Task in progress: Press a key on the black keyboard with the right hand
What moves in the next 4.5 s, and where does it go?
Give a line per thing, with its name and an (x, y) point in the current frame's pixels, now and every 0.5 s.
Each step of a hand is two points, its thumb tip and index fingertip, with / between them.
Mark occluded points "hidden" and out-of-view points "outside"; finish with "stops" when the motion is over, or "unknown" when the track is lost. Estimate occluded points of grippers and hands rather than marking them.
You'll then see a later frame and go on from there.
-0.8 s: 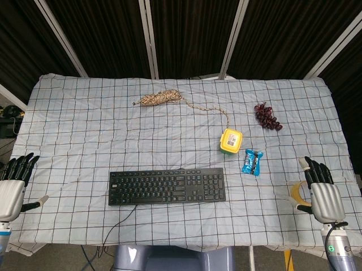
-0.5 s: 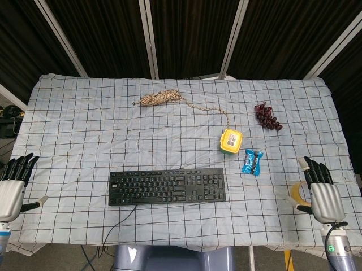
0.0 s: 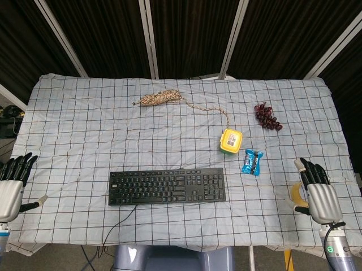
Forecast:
left robot hand: (46, 196)/(37, 156) (45, 196)/(34, 155) (44, 195)/(32, 155) stops
right robot hand: (294, 207)/(296, 161) (273, 199)/(274, 161) (245, 193)/(234, 166) (227, 202)/(212, 177) (220, 210)/(205, 188) (217, 213)/(201, 192) (214, 214)/(198, 194) (212, 214)/(197, 194) (213, 210)/(198, 190) (228, 203)/(215, 177)

